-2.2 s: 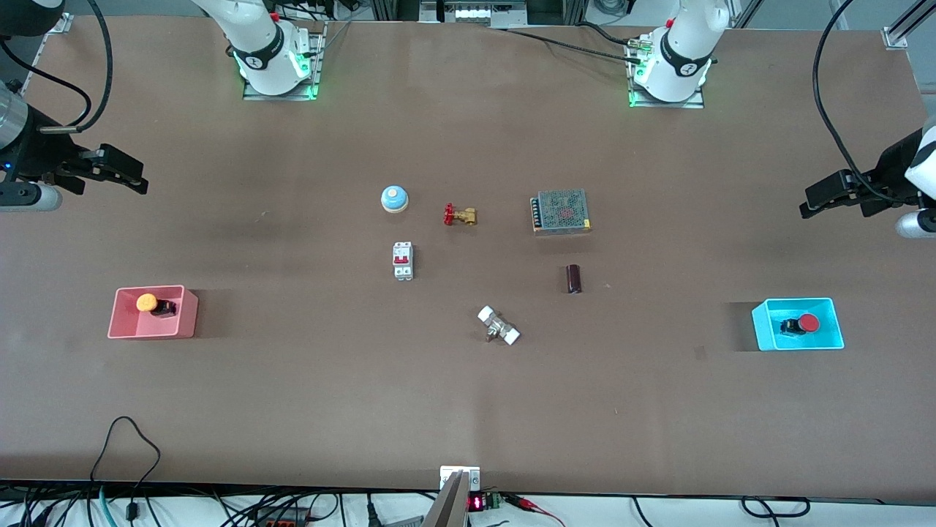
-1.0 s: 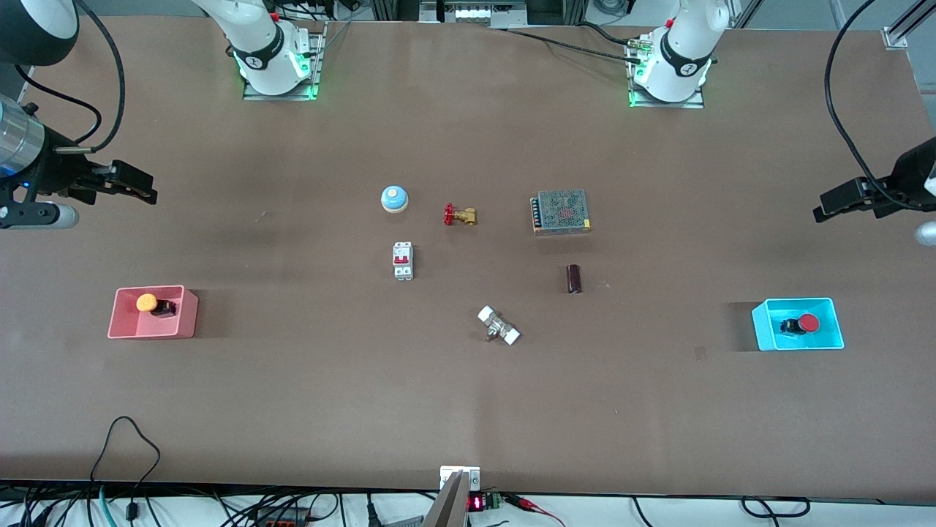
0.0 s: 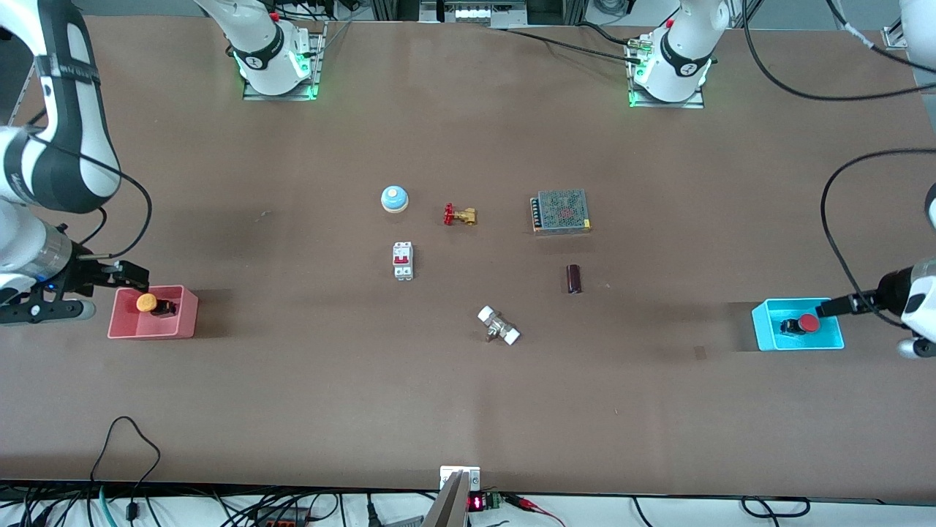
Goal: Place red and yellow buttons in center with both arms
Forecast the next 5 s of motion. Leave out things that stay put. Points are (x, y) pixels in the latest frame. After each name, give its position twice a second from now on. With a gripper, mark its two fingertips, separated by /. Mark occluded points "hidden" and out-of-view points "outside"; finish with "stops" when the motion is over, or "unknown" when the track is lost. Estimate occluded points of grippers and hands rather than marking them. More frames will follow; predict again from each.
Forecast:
robot's left gripper: (819, 312)/(863, 306) (819, 336)/(862, 332) (812, 335)/(854, 332) (792, 330)/(832, 329) (782, 322)/(820, 322) (777, 317)/(813, 319) (776, 317)/(810, 319) (783, 317)/(814, 319) (788, 325)/(819, 328) (790, 326)/(812, 327) (792, 325)/(809, 326)
robot's right gripper: (93, 291)/(144, 288) (95, 305)/(144, 300) (113, 306)/(158, 302) (115, 308)/(159, 302) (119, 313)/(163, 306) (124, 314)/(166, 307) (126, 310)/(167, 304) (135, 310)/(165, 305) (138, 310)/(163, 306) (143, 310)/(159, 307) (118, 304)/(137, 300)

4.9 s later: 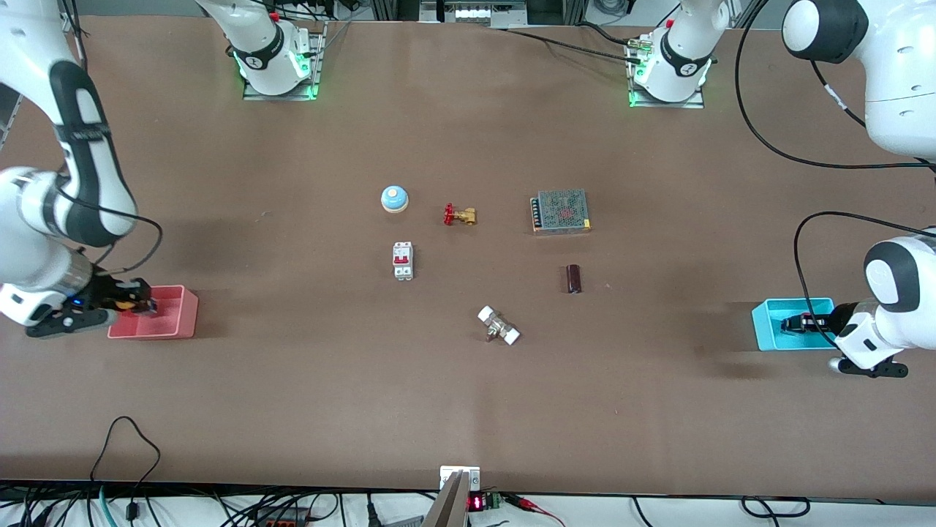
yellow push button: (137, 305) (165, 275) (219, 264) (278, 269) (312, 268) (336, 267) stops
red push button: (800, 324) (802, 300) (768, 290) (717, 292) (693, 293) (684, 294) stops
robot's left gripper: (791, 325)/(808, 326) (819, 313)/(838, 315) (759, 287)/(776, 289) (707, 293)/(723, 295) (683, 294)/(699, 295) (678, 295)/(693, 295) (678, 298)/(710, 299) (740, 311)/(782, 309) (793, 299)/(843, 294) (824, 290)/(875, 282) (833, 286)/(886, 278)
robot's right gripper: (123, 307)/(141, 303) (120, 268)/(139, 264) (208, 268)/(227, 266) (263, 278)/(280, 278) (303, 272)/(319, 272) (320, 273)/(336, 272) (324, 275)/(340, 274) (325, 276)/(340, 275) (317, 275)/(345, 274) (295, 279)/(336, 279) (138, 223)/(192, 222)

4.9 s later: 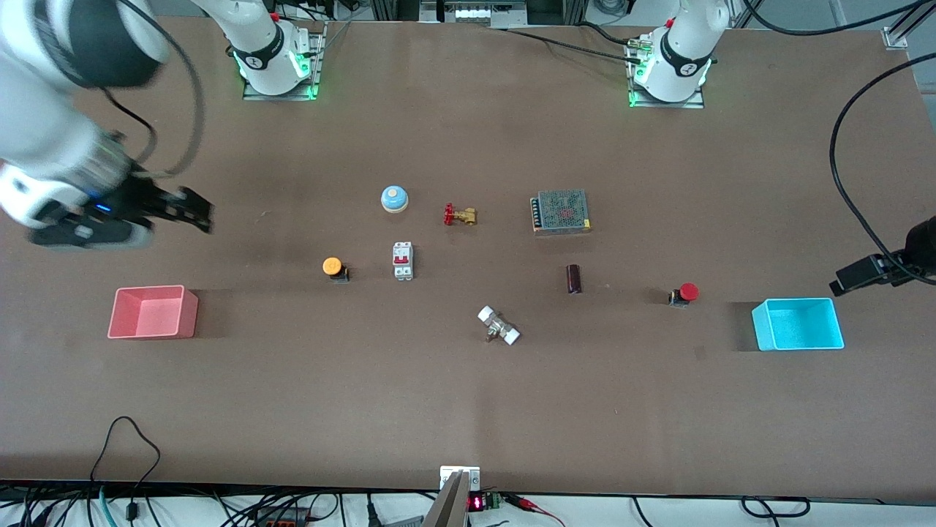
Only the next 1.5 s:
robot's left gripper: (834, 291)/(887, 282) (822, 264)/(875, 257) (825, 250)/(879, 243) (822, 236)/(877, 231)
robot's right gripper: (157, 232)/(210, 230) (68, 189)/(125, 194) (82, 196)/(137, 201) (84, 196)/(139, 200)

